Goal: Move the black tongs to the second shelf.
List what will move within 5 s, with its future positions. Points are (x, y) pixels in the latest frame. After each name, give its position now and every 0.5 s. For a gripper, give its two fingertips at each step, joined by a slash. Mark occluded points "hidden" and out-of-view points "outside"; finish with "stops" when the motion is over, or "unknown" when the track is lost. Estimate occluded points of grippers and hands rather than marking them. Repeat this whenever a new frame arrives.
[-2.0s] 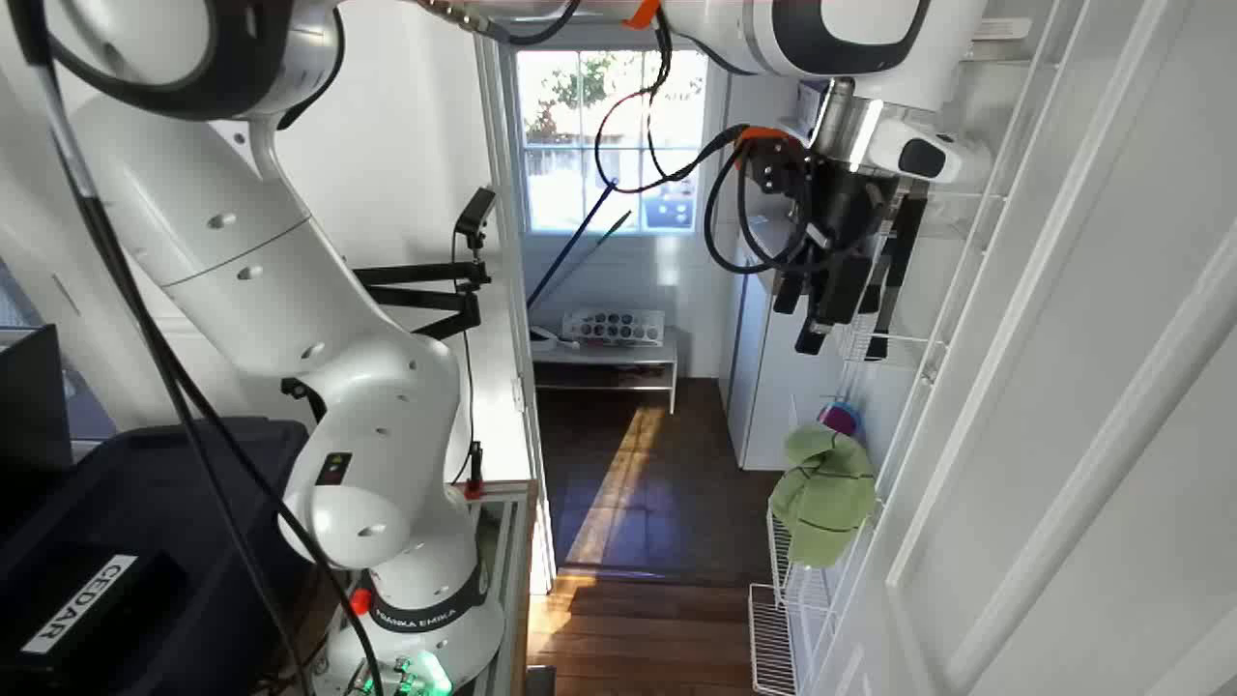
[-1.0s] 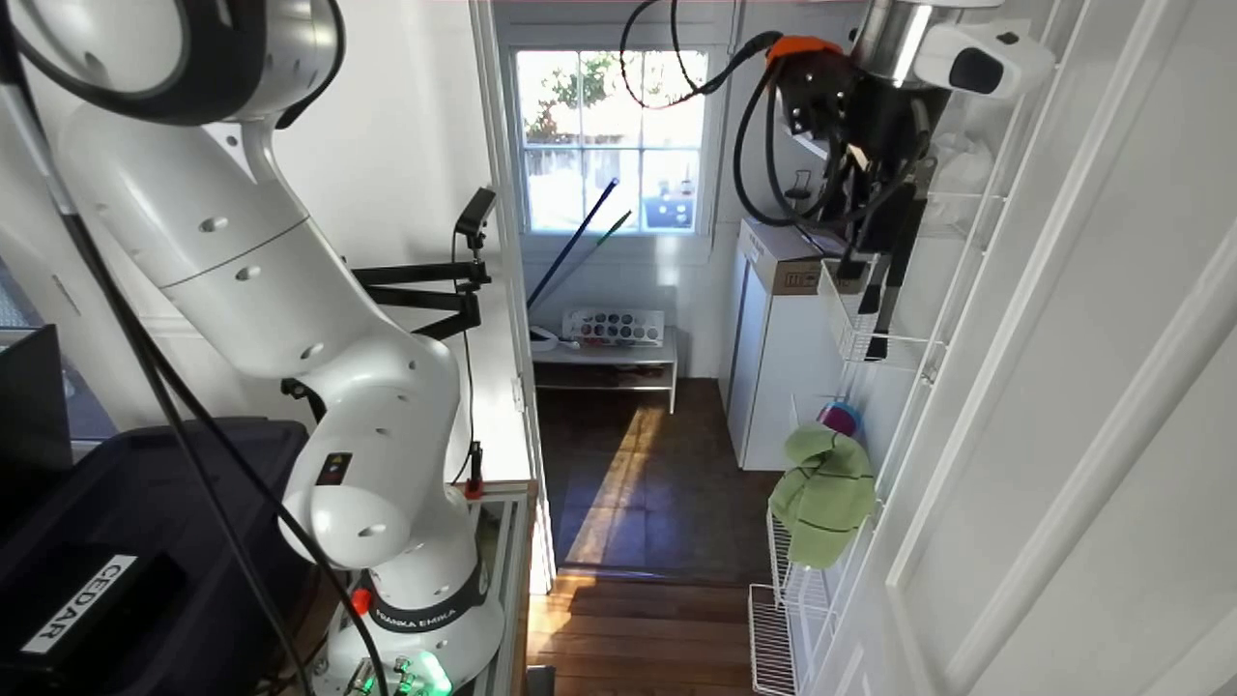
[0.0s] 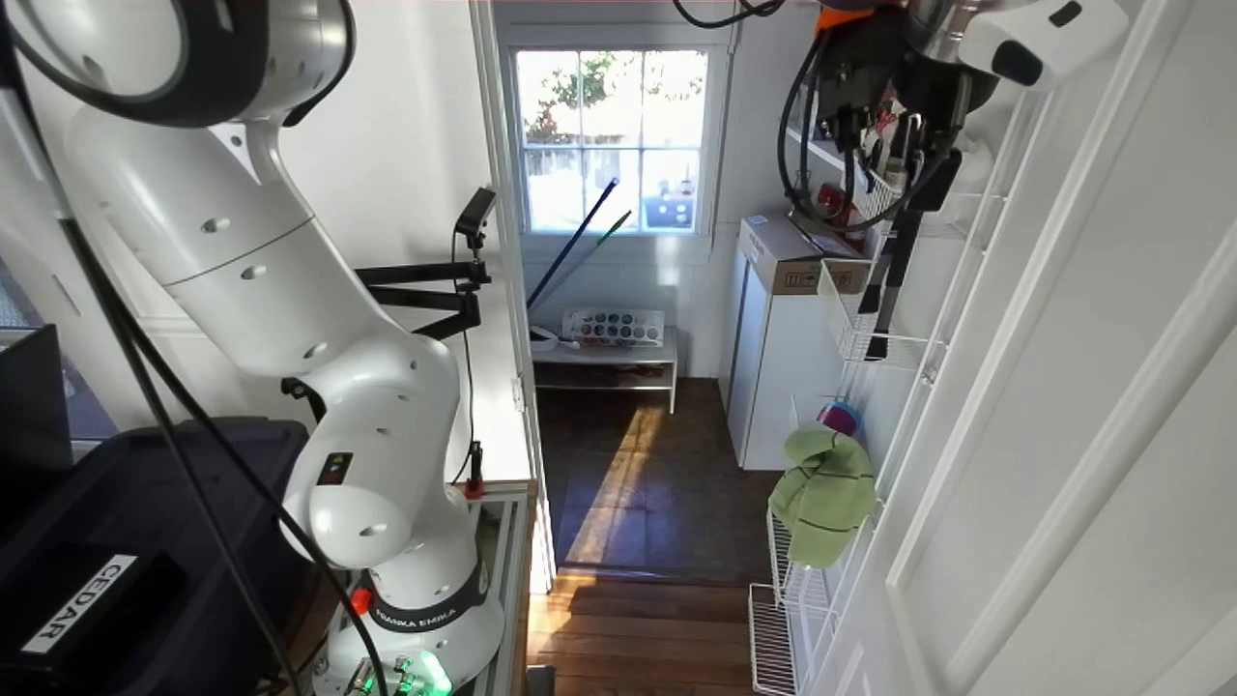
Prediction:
gripper: (905, 219)/(902, 154) (915, 222)/(913, 157) (924, 200)/(921, 134) (917, 197)/(910, 137) (917, 186)/(912, 155) (922, 197)/(912, 152) (917, 187)/(913, 172) (918, 177)/(916, 173) (927, 174)/(926, 171) (937, 178)/(929, 158) (946, 180)/(932, 154)

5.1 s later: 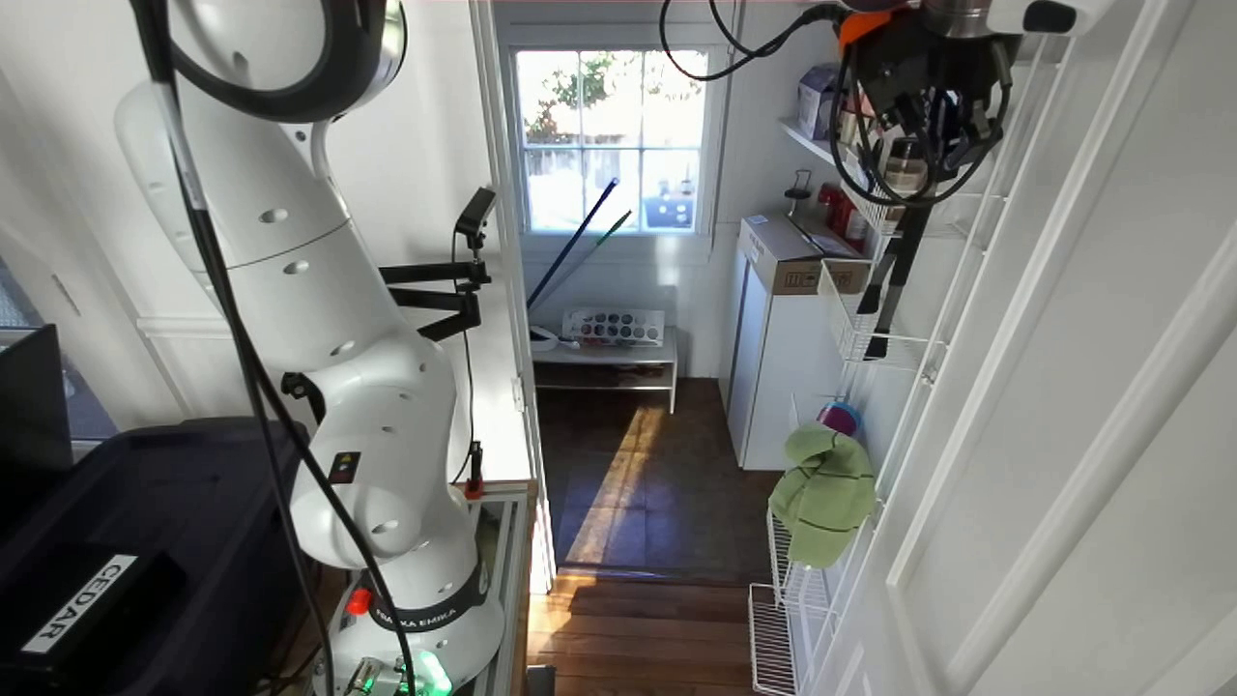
black tongs: (899, 253) (901, 251) (900, 250) (917, 231) (954, 205) (973, 192) (973, 174) (981, 150) (997, 126) (1012, 102) (1027, 77)
gripper: (946, 179)/(936, 161) (946, 169)/(944, 167) (946, 167)/(945, 166) (951, 164)/(950, 163) (1027, 105)/(1027, 103) (1035, 96)/(1035, 94) (1044, 55)/(1043, 52) (1057, 19)/(1056, 16) outside outside outside

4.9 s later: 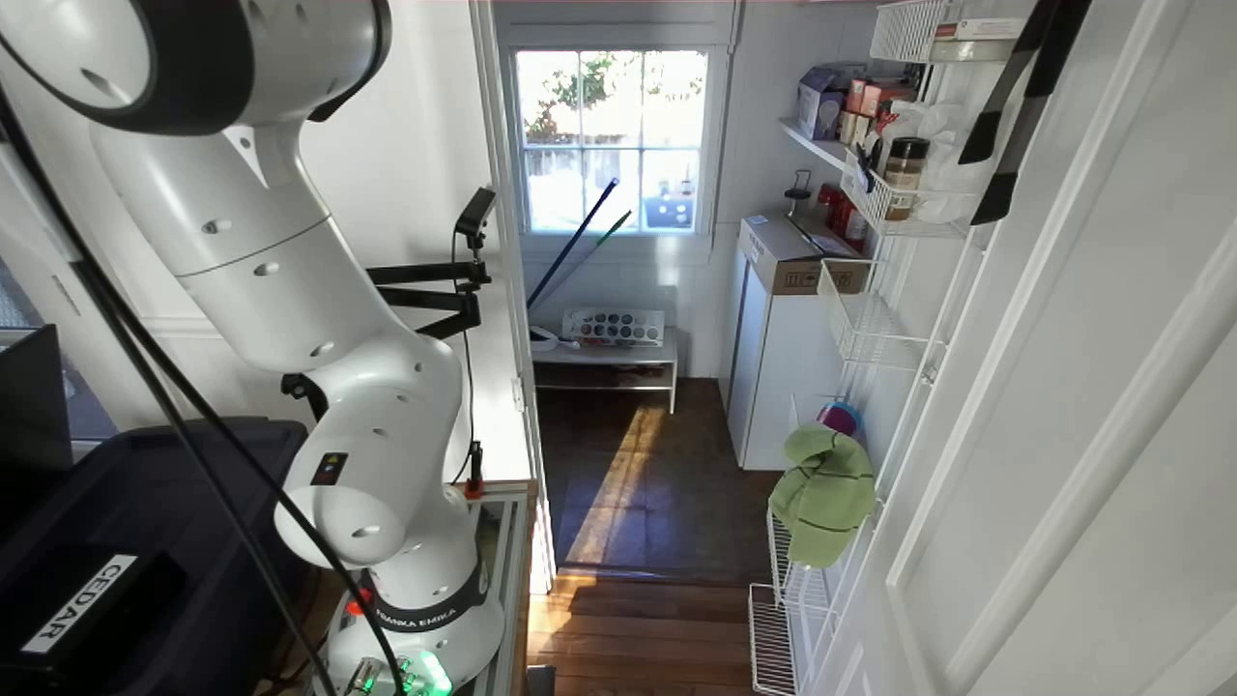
black tongs: (1028, 75) (1019, 86) (979, 135) (937, 186) (924, 228) (940, 255) (932, 276) (910, 290) (887, 304) (883, 312) (869, 341)
gripper: outside outside outside (1008, 74)/(1007, 71) (1001, 133)/(1000, 130) (1004, 172)/(1003, 169) (980, 204)/(979, 202) (948, 227)/(948, 224) (927, 238)/(927, 235) (916, 248)/(915, 246) (909, 259)/(907, 252)

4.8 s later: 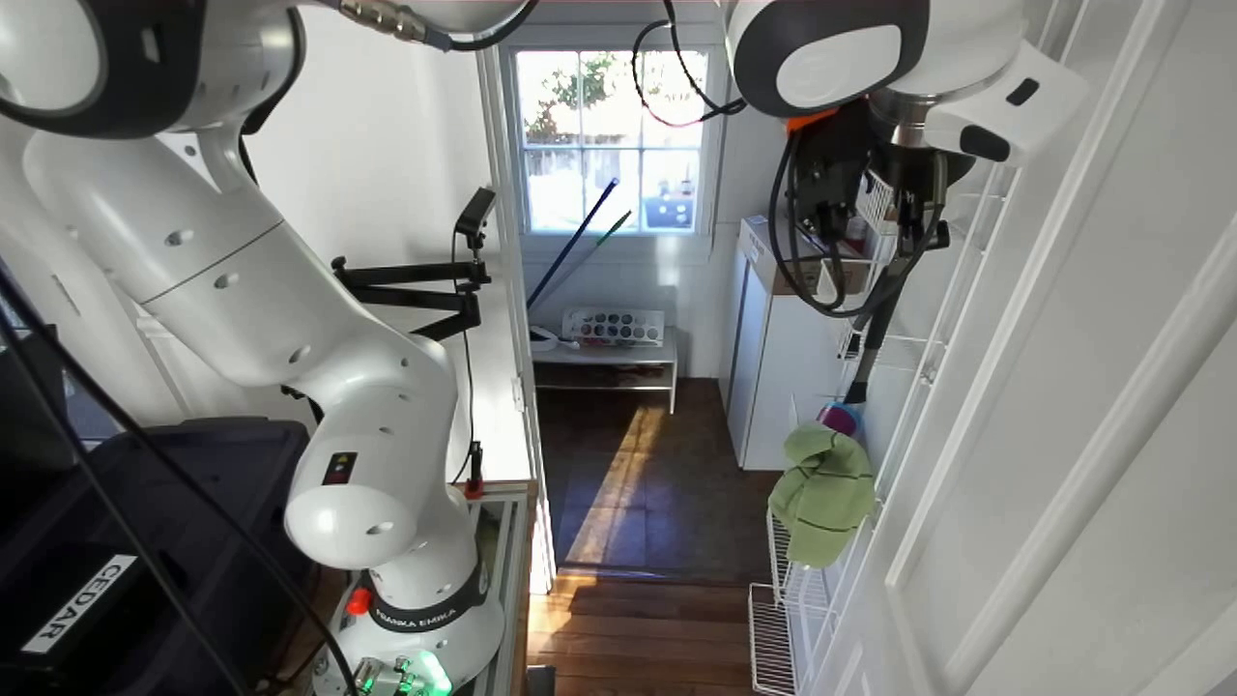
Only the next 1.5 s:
black tongs: (879, 317) (852, 377) stops
gripper: (910, 254)/(910, 252) (910, 267)/(904, 240) (921, 276)/(910, 214) (896, 272)/(895, 202)

